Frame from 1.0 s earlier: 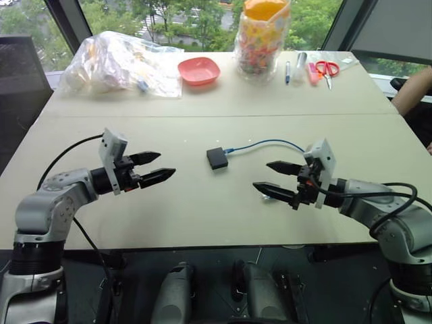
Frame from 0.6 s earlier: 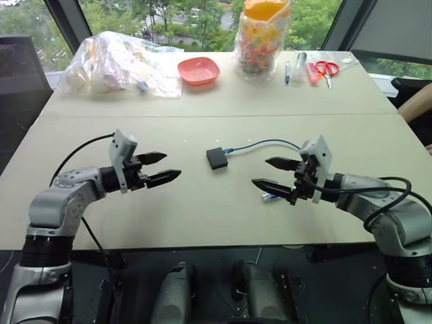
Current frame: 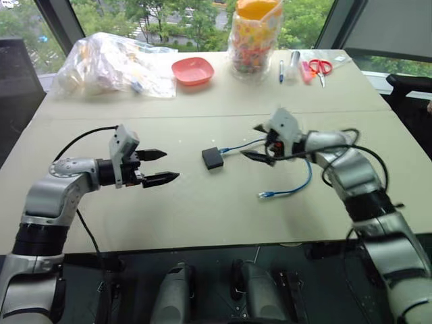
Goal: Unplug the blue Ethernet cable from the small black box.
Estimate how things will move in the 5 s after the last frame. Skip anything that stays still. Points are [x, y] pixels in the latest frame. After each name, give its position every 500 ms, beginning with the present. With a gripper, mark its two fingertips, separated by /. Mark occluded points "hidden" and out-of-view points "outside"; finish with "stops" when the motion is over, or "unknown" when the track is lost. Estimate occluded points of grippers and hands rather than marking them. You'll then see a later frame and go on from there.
small black box: [213, 159] [209, 159] [200, 154] [205, 104] [204, 97] [207, 104] [209, 105] [212, 109] [215, 115] [215, 118] [212, 115]
blue Ethernet cable: [275, 165] [272, 165] [267, 167] [272, 142] [271, 138] [271, 141] [274, 140] [278, 142] [280, 145] [281, 146] [295, 148]
left gripper: [180, 173]/[167, 153] [180, 180]/[166, 161] [180, 181]/[163, 163] [187, 108]/[175, 101] [209, 107]/[202, 100] [208, 105]/[205, 100] [208, 104]/[206, 102] [213, 106]/[210, 105] [215, 111]/[213, 110] [216, 115]/[213, 113] [213, 114]/[210, 111]
right gripper: [240, 152]/[252, 128] [226, 155]/[236, 137] [217, 156]/[216, 151] [219, 102]/[220, 97] [219, 96]/[221, 88] [221, 106]/[227, 97] [225, 112]/[238, 110] [222, 103]/[227, 105] [227, 100]/[230, 105] [229, 101]/[231, 108] [248, 113]/[249, 118]

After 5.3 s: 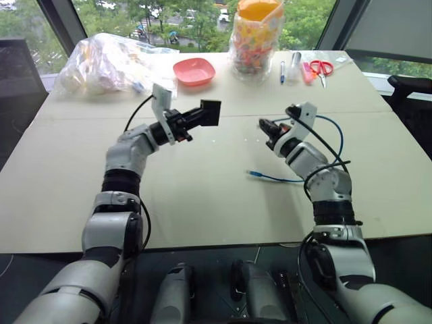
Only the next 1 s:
small black box: [210, 113] [220, 121] [217, 133]
blue Ethernet cable: [304, 148] [304, 159] [304, 159]
left gripper: [211, 113]/[208, 109] [223, 124]/[218, 117] [230, 136]/[216, 127]
right gripper: [259, 119]/[260, 124] [256, 145]/[275, 138] [250, 153]/[273, 147]

